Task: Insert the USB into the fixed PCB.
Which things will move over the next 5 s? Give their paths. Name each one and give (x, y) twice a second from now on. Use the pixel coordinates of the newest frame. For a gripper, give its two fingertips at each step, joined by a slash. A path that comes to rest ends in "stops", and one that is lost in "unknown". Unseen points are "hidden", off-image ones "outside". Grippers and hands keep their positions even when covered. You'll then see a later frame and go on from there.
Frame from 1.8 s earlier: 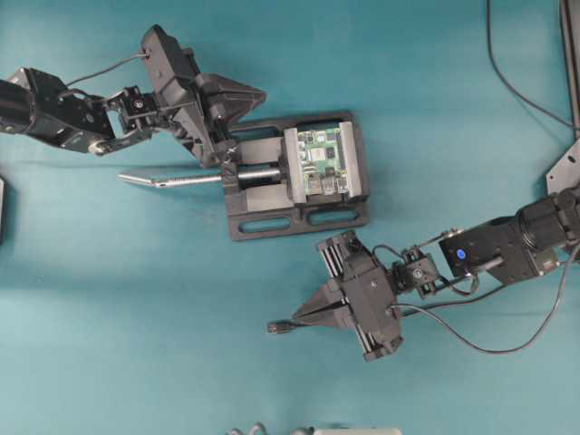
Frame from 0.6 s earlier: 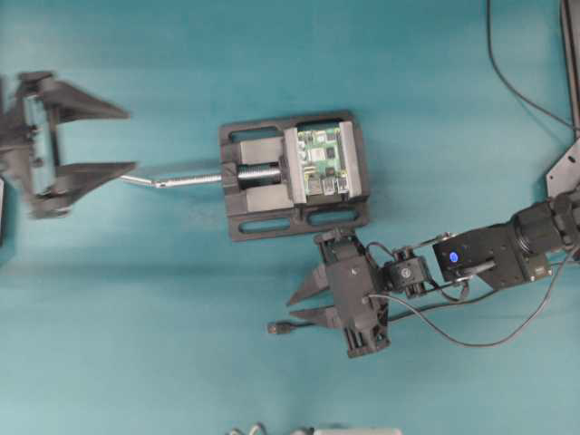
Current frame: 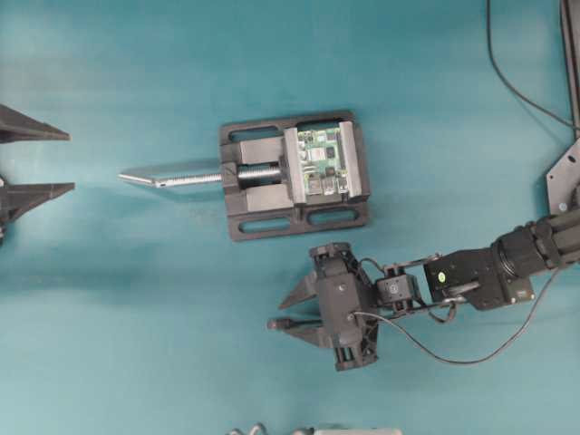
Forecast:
black USB cable plug: (281, 324) (279, 314) (279, 317) (279, 318) (279, 318) (280, 301) (298, 267) (319, 246) (337, 236) (350, 229) (352, 224)
robot's right gripper: (279, 341)/(272, 308) (284, 344)/(281, 311) (282, 346)/(279, 313) (285, 341)/(283, 323) (285, 340)/(283, 323) (278, 317)/(280, 301) (300, 270)/(308, 256) (314, 254)/(327, 243) (333, 246)/(348, 239) (348, 238)/(364, 232) (348, 236)/(364, 232)

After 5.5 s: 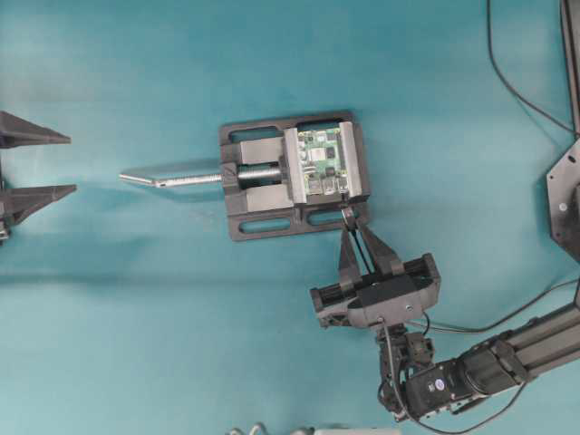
black USB cable plug: (350, 219) (345, 213) (346, 207) (347, 203) stops
robot's right gripper: (344, 233)/(360, 229) (339, 224)/(355, 221) (340, 220)/(357, 216) (341, 214)/(358, 211) (341, 211)/(357, 208) (335, 209)/(352, 207) (334, 210)/(350, 207) (333, 208)/(350, 206) (332, 208)/(349, 205) (332, 206)/(349, 203) (334, 199)/(350, 197)

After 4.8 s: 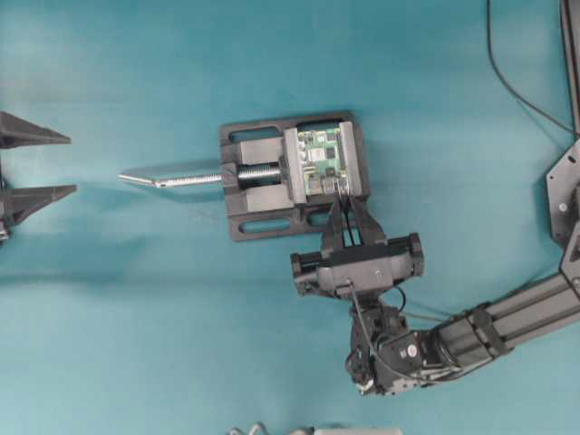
robot's right gripper: (332, 201)/(349, 199) (333, 199)/(350, 196) (331, 198)/(348, 195) (332, 197)/(349, 194) (328, 195)/(354, 191) (326, 199)/(356, 195) (328, 207)/(358, 201) (349, 207)/(380, 196) (386, 183)/(410, 161) (429, 149)/(443, 123) (460, 178)/(465, 149)

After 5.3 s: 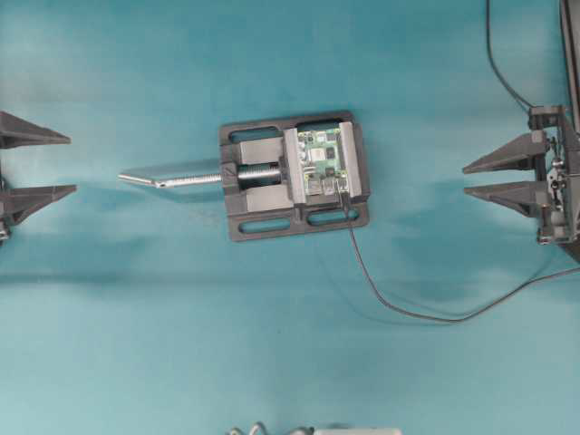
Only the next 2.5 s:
robot's right gripper: (462, 189)/(465, 162) (463, 198)/(465, 171) (463, 204)/(464, 177) (464, 206)/(465, 178) stops

